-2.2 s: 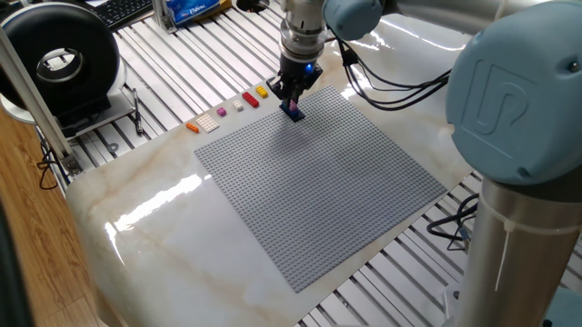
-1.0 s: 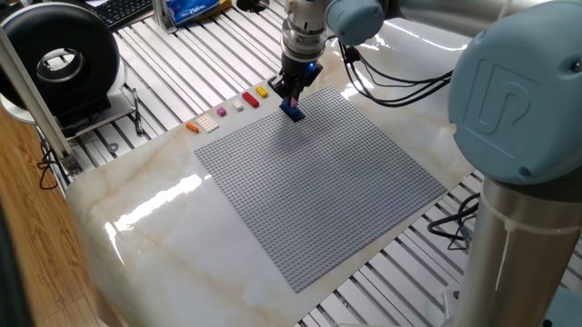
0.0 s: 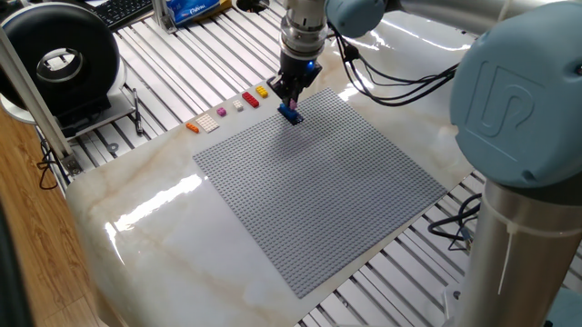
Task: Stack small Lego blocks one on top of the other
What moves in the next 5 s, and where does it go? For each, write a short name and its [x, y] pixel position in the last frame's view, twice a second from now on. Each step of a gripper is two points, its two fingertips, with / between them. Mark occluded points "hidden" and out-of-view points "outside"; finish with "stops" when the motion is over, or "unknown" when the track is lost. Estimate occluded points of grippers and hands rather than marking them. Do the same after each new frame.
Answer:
pink lego brick: [292, 104] [289, 104] [286, 104] [287, 104] [287, 104] [287, 104] [285, 104] [284, 104] [284, 104] [283, 98] [279, 94]
gripper: [286, 105]/[289, 103] [283, 106]/[287, 104] [282, 108]/[286, 107] [284, 109]/[287, 107] [283, 106]/[286, 105] [281, 106]/[284, 104] [278, 105]/[281, 104] [278, 105]/[281, 104] [278, 104]/[281, 103] [277, 97]/[281, 95] [273, 94]/[276, 92]

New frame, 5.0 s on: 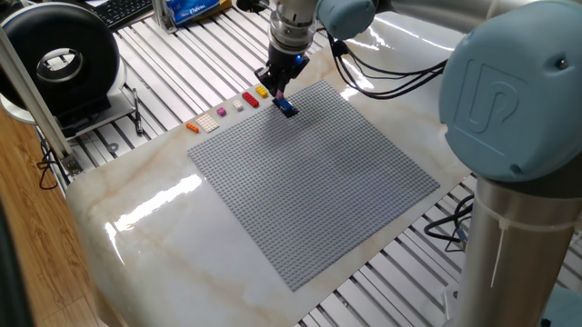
pink lego brick: [279, 94] [276, 86] [266, 86] [266, 91] [268, 92] [270, 88] [274, 91] [277, 93] [281, 95] [282, 93] [284, 89]
gray lego baseplate: [310, 173] [306, 162] [292, 164] [292, 167] [292, 166] [298, 164] stops
blue lego brick: [285, 104] [281, 96] [271, 96] [271, 100] [272, 101] [281, 99] stops
black lego plate: [286, 107] [283, 99] [272, 99] [272, 103] [273, 104] [283, 102] stops
red lego brick: [250, 99] [250, 99] [250, 99] [250, 99] [250, 99] [161, 35] stops
small magenta lego brick: [221, 112] [221, 112] [221, 112] [221, 112] [221, 112] [208, 113] stops
small white lego brick: [237, 105] [237, 105] [237, 105] [237, 105] [237, 105] [217, 110] stops
gripper: [273, 94]/[276, 93] [270, 86]/[274, 85] [261, 84]/[264, 83] [261, 89]/[264, 88] [264, 91]/[268, 90] [265, 87]/[268, 86] [268, 90]/[272, 89] [273, 92]/[276, 91] [275, 95]/[278, 93] [277, 93]/[280, 91] [279, 89]/[282, 88]

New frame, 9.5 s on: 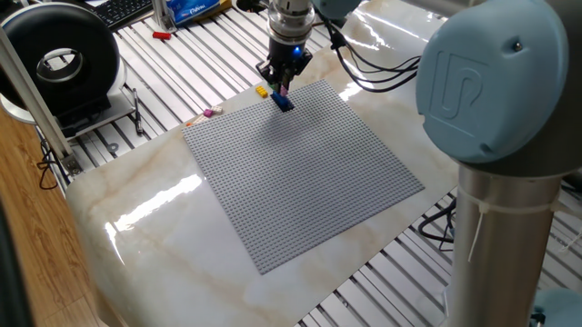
gripper: [277, 91]/[281, 90] [276, 92]/[279, 91] [276, 94]/[280, 93] [276, 96]/[280, 95] [278, 96]/[281, 95] [282, 95]/[286, 94] [273, 94]/[291, 89] [275, 92]/[286, 88] [275, 84]/[282, 81] [270, 80]/[278, 77] [265, 81]/[276, 77]

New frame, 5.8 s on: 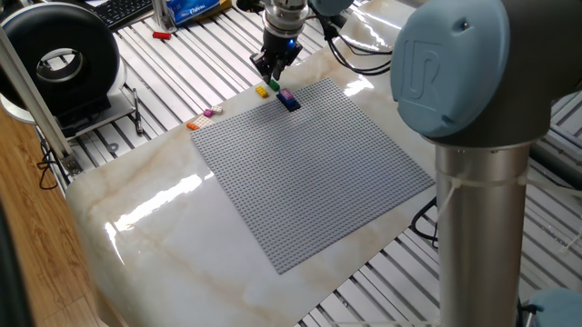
green lego brick: [274, 85] [275, 85] [276, 84] [278, 84] [282, 80] [285, 78] [286, 80] [287, 83] [288, 85] stops
gripper: [264, 83]/[274, 80] [267, 87]/[277, 84] [269, 89]/[277, 86] [272, 87]/[275, 85] [277, 82]/[280, 81] [280, 81]/[283, 79] [281, 83]/[284, 82] [282, 87]/[285, 86] [282, 89]/[285, 88] stops

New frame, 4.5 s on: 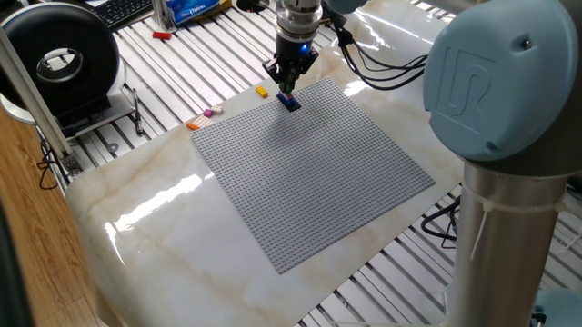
gray lego baseplate: [307, 164] [307, 164] [307, 164] [307, 164] [307, 164] [307, 164] [309, 164] [314, 165] [320, 165] stops

